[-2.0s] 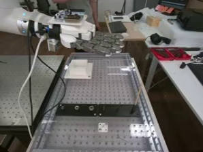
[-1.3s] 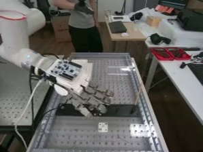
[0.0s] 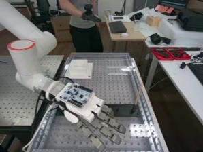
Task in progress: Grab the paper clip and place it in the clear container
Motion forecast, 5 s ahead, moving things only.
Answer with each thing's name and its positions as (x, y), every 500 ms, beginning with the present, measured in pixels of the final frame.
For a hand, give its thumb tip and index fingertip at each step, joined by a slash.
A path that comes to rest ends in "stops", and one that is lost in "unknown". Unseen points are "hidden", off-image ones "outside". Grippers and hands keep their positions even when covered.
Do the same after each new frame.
white and grey robot hand: (104, 114)/(113, 116) (106, 117)/(114, 118) (106, 117)/(115, 116) (106, 118)/(115, 117) (106, 120)/(116, 118) (106, 121)/(116, 119) (106, 123)/(115, 120) (106, 123)/(114, 122) (106, 124)/(114, 123) (107, 123)/(115, 122) (108, 120)/(116, 119)
human hand in black glove on the left: (98, 17)/(101, 20) (98, 18)/(102, 21) (99, 19)/(102, 21) (99, 19)/(103, 22) (99, 20)/(103, 22) (99, 20)/(103, 22) (99, 21)/(103, 23) (99, 21)/(102, 24) (99, 21)/(102, 24) (99, 21)/(103, 24) (100, 19)/(103, 21)

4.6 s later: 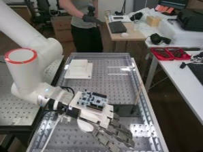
white and grey robot hand: (107, 123)/(115, 122) (108, 119)/(116, 118) (108, 115)/(117, 115) (113, 75)/(121, 74) (119, 44)/(126, 42) (123, 45)/(130, 43) (124, 56)/(130, 54) (124, 58)/(130, 57) (124, 56)/(131, 54) (124, 58)/(132, 56) (122, 58)/(131, 56)
human hand in black glove on the left: (99, 21)/(103, 23) (100, 18)/(103, 20) (100, 15)/(103, 17) (101, 3)/(105, 4) outside (104, 7)/(108, 9) (105, 11)/(109, 12) (105, 11)/(109, 13) (105, 9)/(109, 11) (105, 11)/(108, 12) (104, 11)/(108, 13)

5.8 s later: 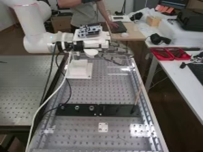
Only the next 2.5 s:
white and grey robot hand: (114, 50)/(126, 48) (109, 48)/(122, 47) (108, 43)/(123, 42) (105, 40)/(121, 39) (103, 41)/(118, 40) (102, 40)/(117, 39)
bare human hand on the right: (112, 28)/(118, 27) (111, 28)/(117, 27) (111, 27)/(117, 26) (110, 24)/(115, 23) outside (98, 26)/(101, 28)

